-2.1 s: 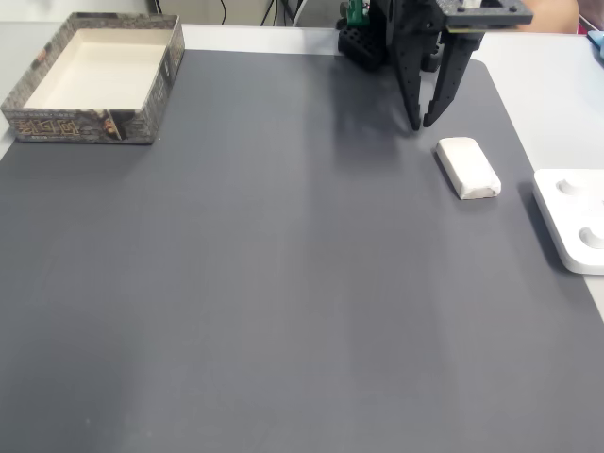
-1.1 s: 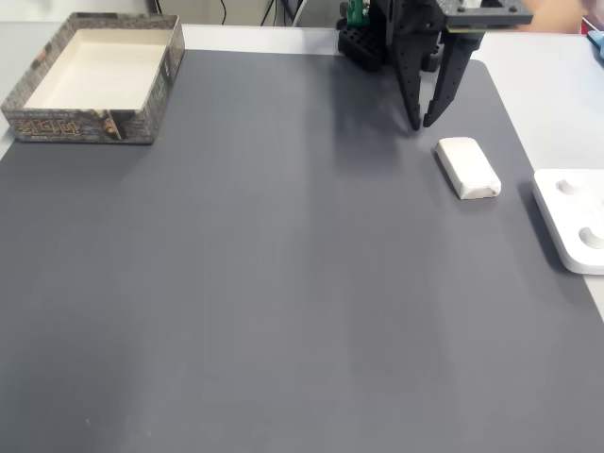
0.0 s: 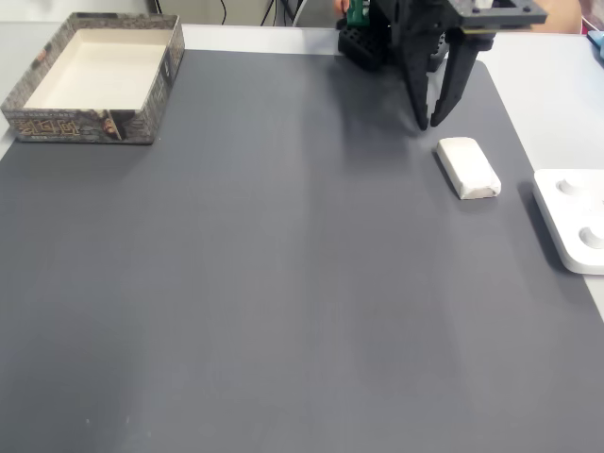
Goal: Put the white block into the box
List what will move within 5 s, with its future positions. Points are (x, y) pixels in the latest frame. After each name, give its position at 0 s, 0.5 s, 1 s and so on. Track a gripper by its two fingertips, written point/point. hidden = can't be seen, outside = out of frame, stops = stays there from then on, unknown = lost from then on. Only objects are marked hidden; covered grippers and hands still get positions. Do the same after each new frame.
black robot gripper: (424, 129)/(433, 126) (439, 115)/(448, 111) (458, 128)/(468, 125) (464, 143)/(475, 140) (459, 139)/(469, 135) (454, 140)/(480, 136) (449, 141)/(490, 136) (444, 145)/(499, 139) (441, 160)/(502, 150) (441, 168)/(498, 157) (441, 174)/(492, 164)

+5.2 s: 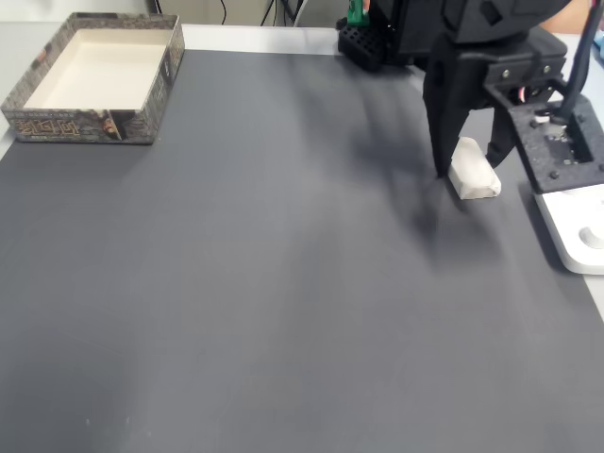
white block: (468, 168) (461, 154) (457, 137) (422, 86) (317, 43) (171, 18) (115, 32) (98, 39) (92, 66) (100, 76) (103, 82)
black robot gripper: (442, 176)/(490, 167) (439, 161)/(478, 152) (432, 143)/(472, 134) (394, 92)/(439, 84) (291, 37)/(340, 44) (153, 9)/(198, 25) (99, 22)/(139, 38) (79, 32)/(122, 46) (73, 60)/(116, 73) (81, 73)/(123, 82) (58, 47)/(110, 61)

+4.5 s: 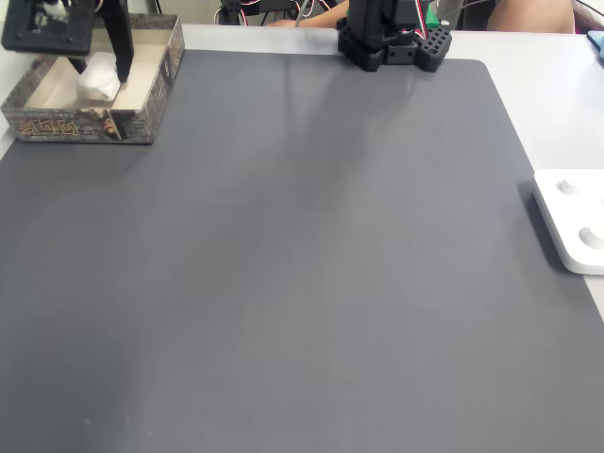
black robot gripper: (81, 73)/(123, 82) (58, 47)/(110, 61) (65, 23)/(116, 36) (165, 5)/(180, 4) outside (440, 90)/(450, 85) (426, 106)/(437, 102) (413, 123)/(423, 119) (407, 130)/(418, 126) stops

